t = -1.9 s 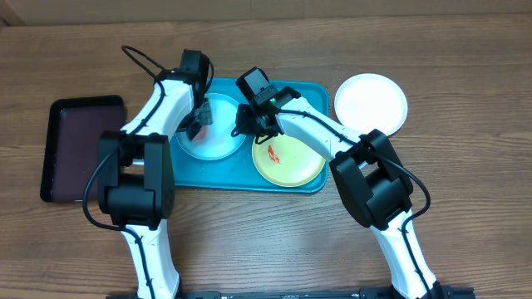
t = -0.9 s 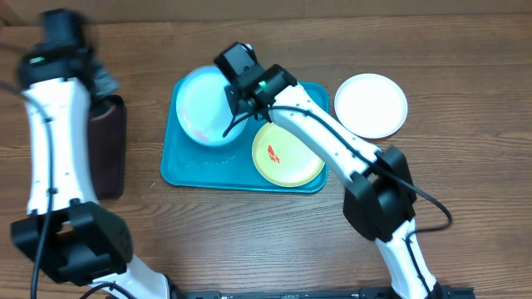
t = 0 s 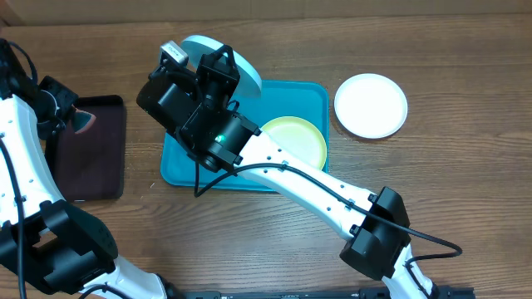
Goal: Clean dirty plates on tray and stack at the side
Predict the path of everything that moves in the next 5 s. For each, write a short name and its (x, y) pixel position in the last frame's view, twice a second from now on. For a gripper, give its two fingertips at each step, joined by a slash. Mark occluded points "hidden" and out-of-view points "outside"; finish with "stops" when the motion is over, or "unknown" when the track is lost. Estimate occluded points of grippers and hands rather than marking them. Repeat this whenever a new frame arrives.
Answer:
light blue plate: (223, 66) (282, 73) (381, 87) (377, 93) (374, 99) (371, 105) stops
yellow plate: (289, 151) (289, 151) (289, 151) (289, 151) (289, 151) (289, 151) (280, 152) (271, 153) (272, 146) (260, 138) (253, 139)
green and pink sponge: (81, 121) (81, 120) (81, 120) (83, 119) (85, 118) (87, 117) (102, 108) (117, 98) (188, 81) (236, 96) (241, 115)
robot's left gripper: (71, 113)/(71, 113) (71, 113)/(71, 112) (70, 112)/(71, 111) (70, 112)/(71, 111) (74, 110)/(74, 110) (76, 109)/(76, 109) (75, 108)/(75, 108) (114, 90)/(114, 90) (187, 81)/(187, 81) (236, 97)/(236, 97) (247, 123)/(247, 123)
robot's right gripper: (234, 53)/(234, 53) (330, 68)/(330, 68) (416, 102)/(416, 102) (386, 101)/(402, 111) (315, 114)/(336, 112) (306, 135)/(323, 130) (310, 144)/(322, 141) (302, 143)/(308, 143) (308, 148)/(309, 148) (295, 141)/(295, 141) (291, 142)/(291, 142)

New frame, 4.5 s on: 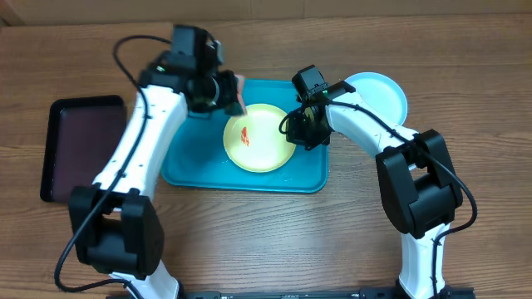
yellow plate: (260, 138) (253, 139) (247, 140) (242, 141) (242, 142) (241, 143) (239, 142) (234, 141) (230, 140) (231, 133) (242, 114)
green and pink sponge: (236, 96) (241, 115) (245, 133) (247, 144) (244, 142) (242, 140) (206, 142) (147, 145) (89, 149) (94, 159) (94, 158)
robot's left gripper: (236, 97)/(236, 97) (247, 123)/(247, 123) (249, 132)/(249, 132) (238, 136)/(239, 136) (209, 142)/(209, 142) (239, 129)/(239, 128) (220, 139)/(221, 139) (178, 115)/(178, 115) (75, 136)/(75, 135) (80, 155)/(91, 140) (79, 136)/(86, 125)
robot's right gripper: (295, 141)/(295, 141) (291, 142)/(291, 142) (280, 142)/(281, 142) (280, 142)/(280, 142) (279, 143)/(279, 143) (278, 143)/(278, 143) (279, 144)/(279, 144) (275, 145)/(275, 145) (268, 131)/(268, 131) (266, 123)/(266, 123) (270, 99)/(270, 99)

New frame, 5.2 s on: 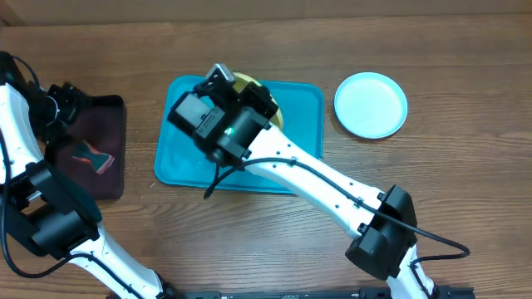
yellow plate: (248, 105) (282, 93) (316, 81) (367, 100) (369, 101) stops
robot's right gripper: (269, 89)/(269, 89) (250, 95)/(250, 95) (348, 79)/(348, 79) (403, 114)/(403, 114) (393, 110)/(416, 124) (366, 111)/(385, 124) (286, 126)/(313, 129) (259, 143)/(295, 142) (266, 132)/(308, 131) (264, 152)/(307, 148) (265, 154)/(308, 149)

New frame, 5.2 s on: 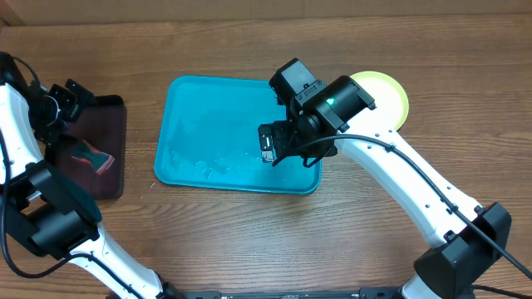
robot's right gripper: (265, 154)/(308, 149) (270, 149)/(313, 144) (286, 138)/(330, 135) (318, 154)/(358, 155) (363, 161)/(397, 166) (375, 173)/(407, 176) (378, 174)/(410, 175) (382, 170)/(415, 171) (383, 168)/(419, 165) (383, 165)/(421, 158) (382, 166)/(421, 163)

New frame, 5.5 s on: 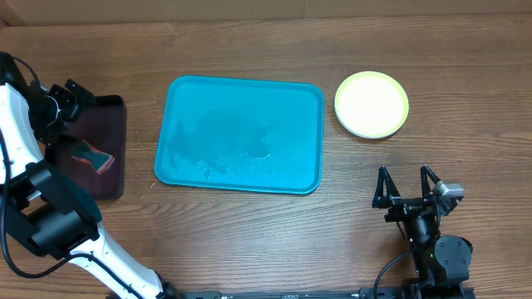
robot's left gripper: (78, 138)/(98, 103) (78, 138)/(98, 103) (78, 138)/(98, 103) (77, 137)/(96, 101) (43, 115)/(66, 75) (66, 100)/(101, 64) (86, 110)/(141, 85) (115, 122)/(172, 120) (129, 147)/(183, 149) (141, 151)/(190, 153) (141, 158)/(189, 160)

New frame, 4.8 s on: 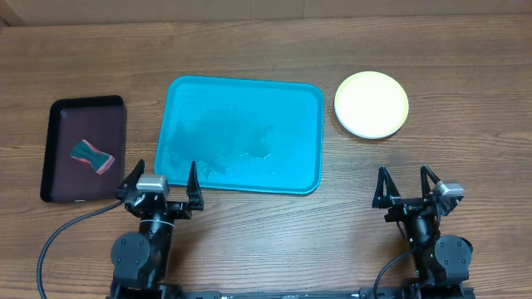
robot's left gripper: (144, 161)/(192, 162) (144, 164)/(191, 165) (140, 166)/(188, 166) (146, 175)/(191, 174) (146, 176)/(191, 174) (130, 179)/(175, 173) stops

